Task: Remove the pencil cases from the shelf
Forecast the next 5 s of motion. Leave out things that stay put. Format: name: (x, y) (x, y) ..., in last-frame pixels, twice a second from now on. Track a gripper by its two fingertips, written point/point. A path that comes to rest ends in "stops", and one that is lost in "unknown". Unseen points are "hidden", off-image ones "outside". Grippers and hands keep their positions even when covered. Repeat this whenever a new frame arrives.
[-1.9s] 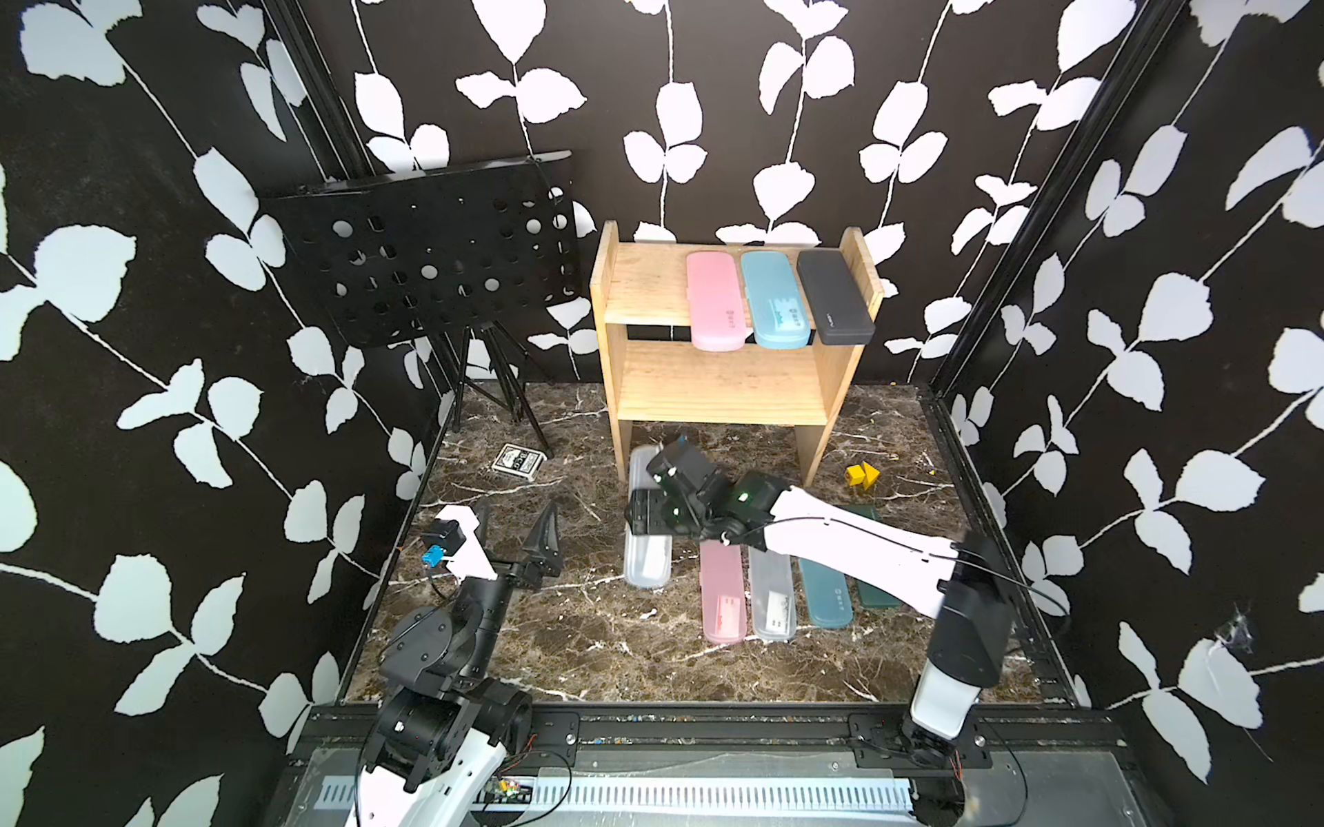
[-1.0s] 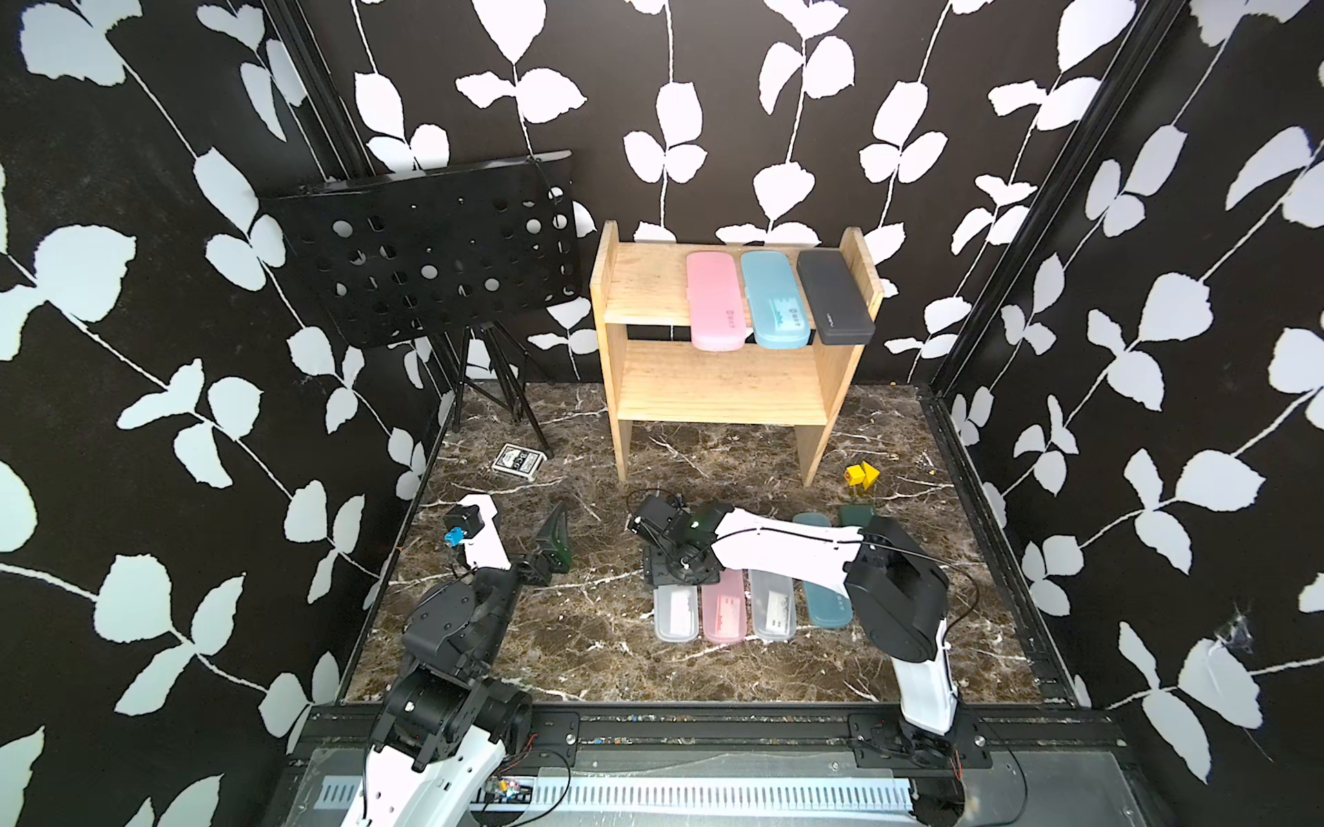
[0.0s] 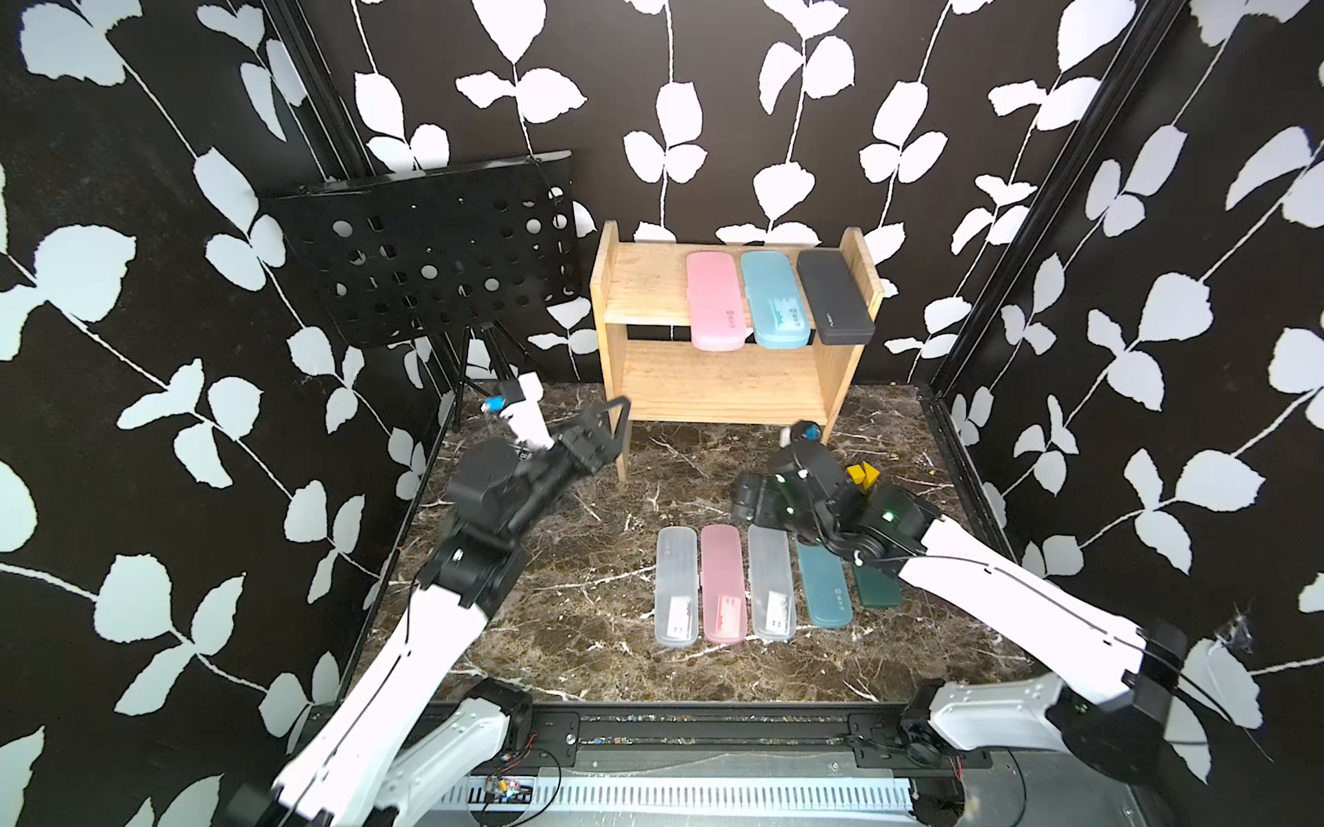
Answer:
pink pencil case: (716, 300) (716, 300) (716, 300) (714, 293) (659, 361) (629, 398) (619, 418) (639, 428) (637, 542) (624, 576) (623, 579)
robot's left gripper: (596, 416)/(628, 401) (665, 340)/(687, 310) (708, 335)/(721, 314) (713, 327)/(716, 322) (650, 410)/(656, 412) (613, 463)/(620, 467) (610, 472)/(618, 477) (563, 466)/(613, 484) (517, 491)/(576, 494) (521, 503)/(580, 505) (521, 503)/(579, 505)
robot's right gripper: (731, 490)/(786, 500) (770, 501)/(825, 515) (774, 499)/(828, 513) (772, 500)/(826, 514) (704, 490)/(757, 484) (602, 442)/(657, 426) (581, 440)/(634, 423) (607, 442)/(653, 433) (612, 549)/(653, 546) (600, 579)/(641, 579) (598, 578)/(646, 579)

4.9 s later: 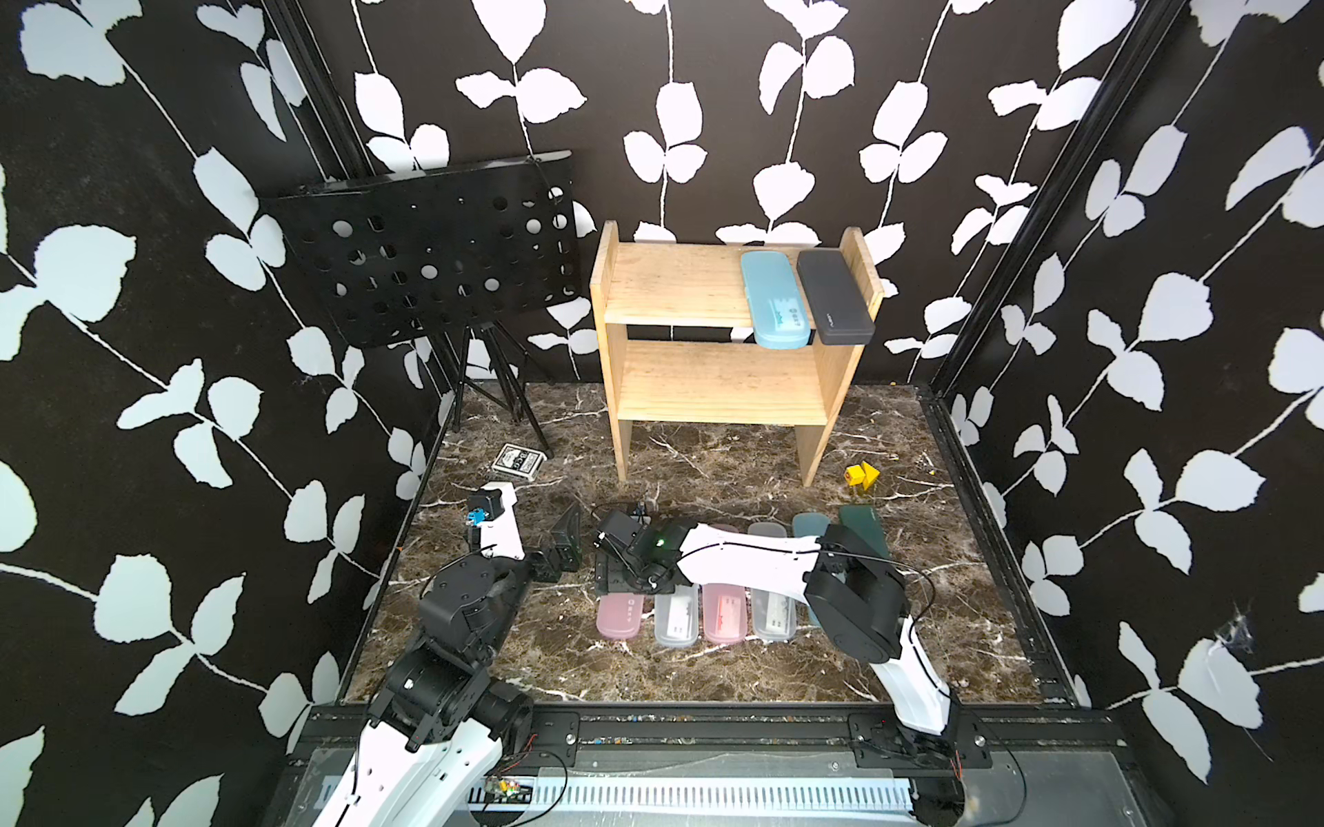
light blue pencil case: (774, 298) (774, 298) (774, 298) (774, 298) (778, 287) (780, 283) (735, 338) (666, 397) (657, 411) (647, 425) (647, 446)
robot's left gripper: (519, 504)/(578, 505) (554, 470)/(606, 472) (704, 392)/(740, 385) (747, 336)/(776, 320) (767, 328)/(784, 314) (774, 324)/(778, 320) (732, 370)/(738, 370) (650, 455)/(656, 461) (632, 479)/(640, 485) (628, 485)/(635, 491) (558, 476)/(612, 496)
robot's right gripper: (600, 580)/(647, 580) (627, 521)/(681, 523) (793, 492)/(846, 510) (798, 500)/(851, 517) (795, 501)/(847, 518) (793, 502)/(845, 519) (776, 505)/(827, 516) (671, 453)/(721, 447) (606, 440)/(659, 429) (608, 437)/(651, 429) (624, 442)/(667, 437)

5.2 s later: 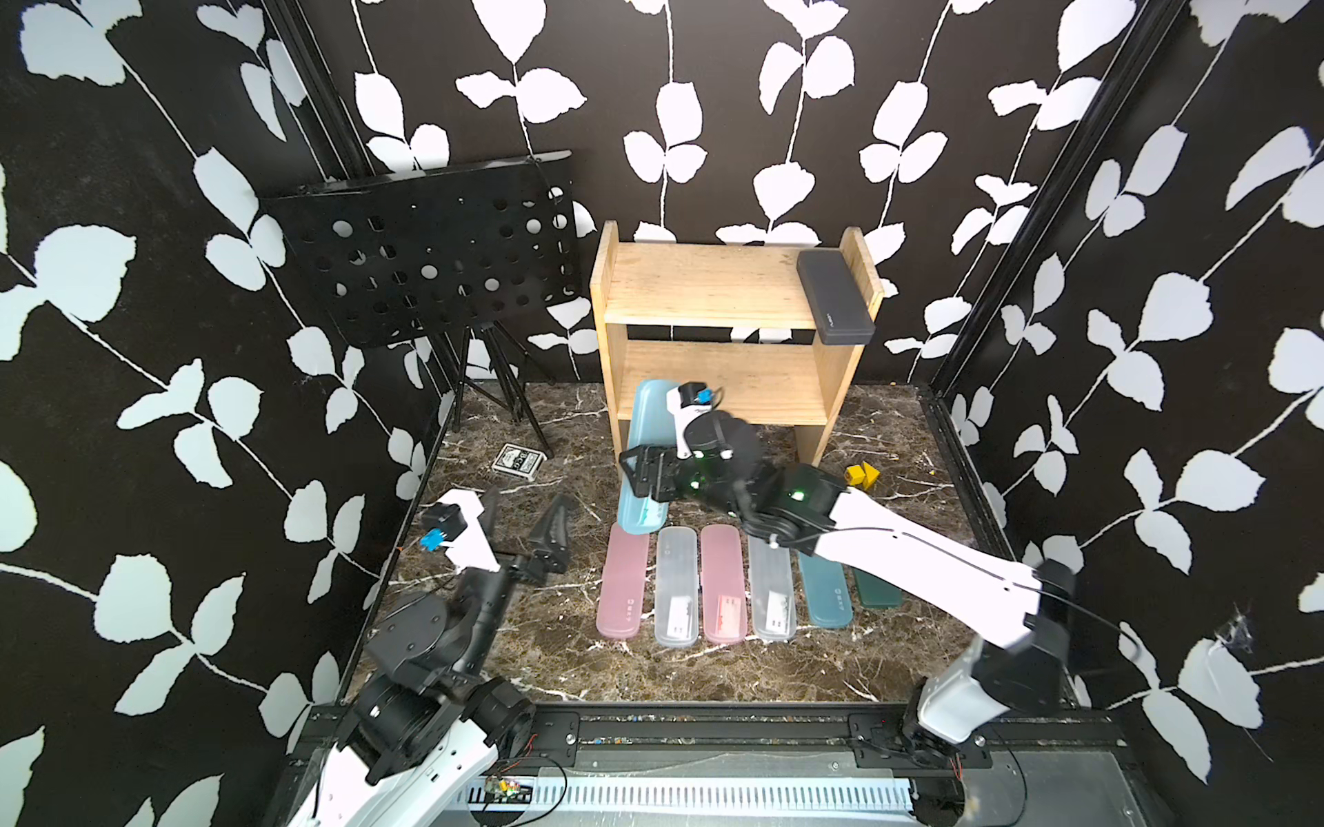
light blue pencil case: (650, 457) (619, 498) (588, 540) (569, 565) stops
dark grey pencil case: (834, 296) (834, 296) (834, 296) (834, 296) (834, 296) (834, 296) (834, 296) (834, 296) (834, 296) (837, 292) (783, 348)
robot's left gripper: (506, 489)/(567, 495) (468, 495)/(538, 493) (472, 500)/(542, 500) (472, 501)/(542, 501) (476, 501)/(545, 500) (495, 488)/(562, 490) (673, 402)/(715, 391) (795, 342)/(830, 317) (829, 332)/(853, 311) (839, 337)/(845, 331) (782, 396)/(791, 396)
robot's right gripper: (619, 461)/(662, 458) (544, 555)/(585, 556) (544, 551)/(585, 557) (547, 556)/(587, 560) (549, 556)/(591, 561) (559, 533)/(610, 538) (763, 481)/(817, 497) (841, 499)/(896, 524) (824, 500)/(877, 523) (822, 499)/(874, 522) (819, 473)/(870, 488)

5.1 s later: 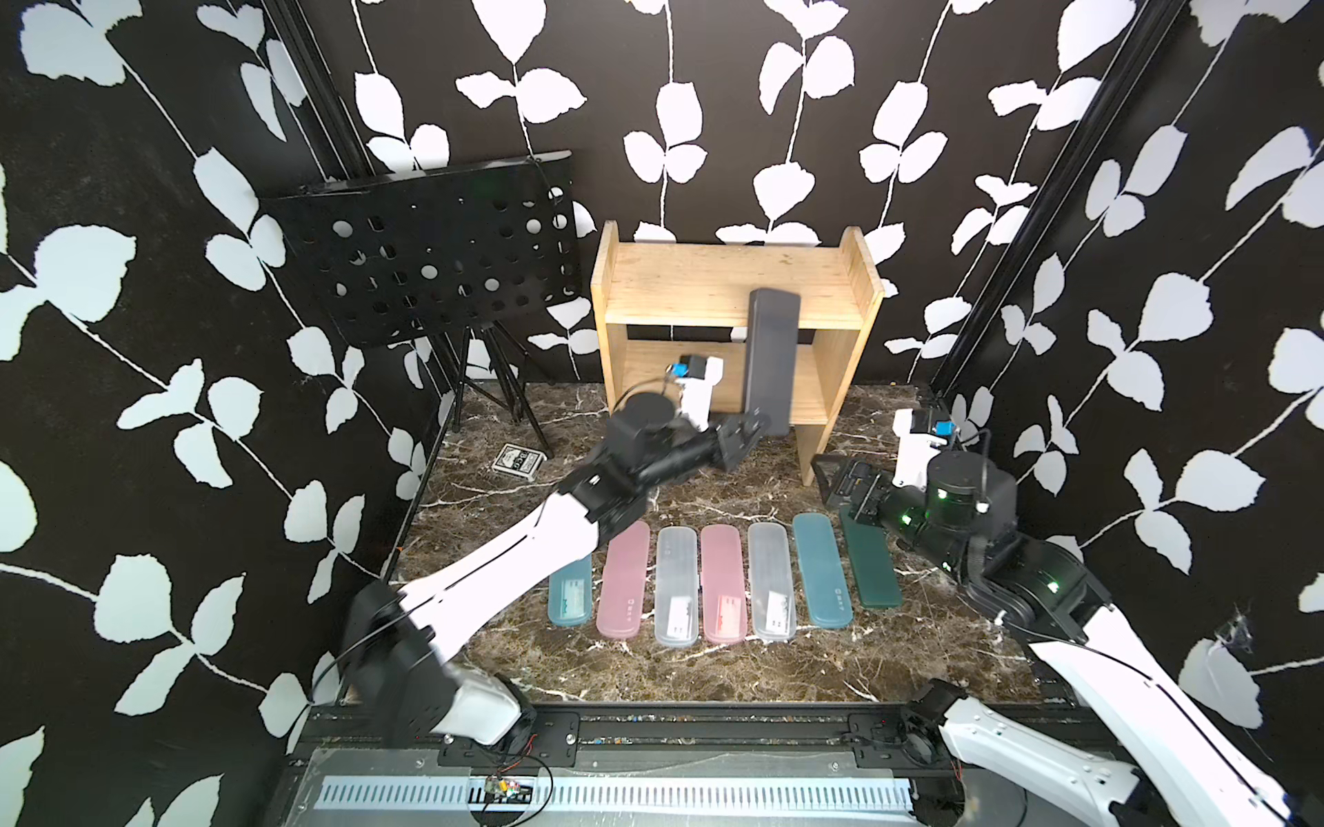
dark grey pencil case: (770, 362) (705, 401) (685, 420) (621, 468) (557, 516) (540, 536) (535, 550) (531, 564) hidden hidden hidden
robot's left gripper: (758, 419)/(767, 421) (691, 462)/(701, 467) (669, 478)/(679, 484) (594, 466)/(649, 484) (412, 473)/(496, 466) (445, 482)/(525, 484) (449, 485)/(528, 488) (450, 485)/(529, 488) (453, 484)/(531, 487) (512, 482)/(578, 487) (494, 488)/(550, 486)
robot's right gripper: (811, 459)/(860, 471) (682, 419)/(736, 411) (659, 417)/(705, 408) (645, 433)/(686, 427) (544, 507)/(582, 503) (502, 540)/(539, 539) (499, 545)/(535, 545) (504, 551)/(543, 552) (512, 548)/(559, 546) (690, 479)/(746, 475) (878, 477)/(941, 489)

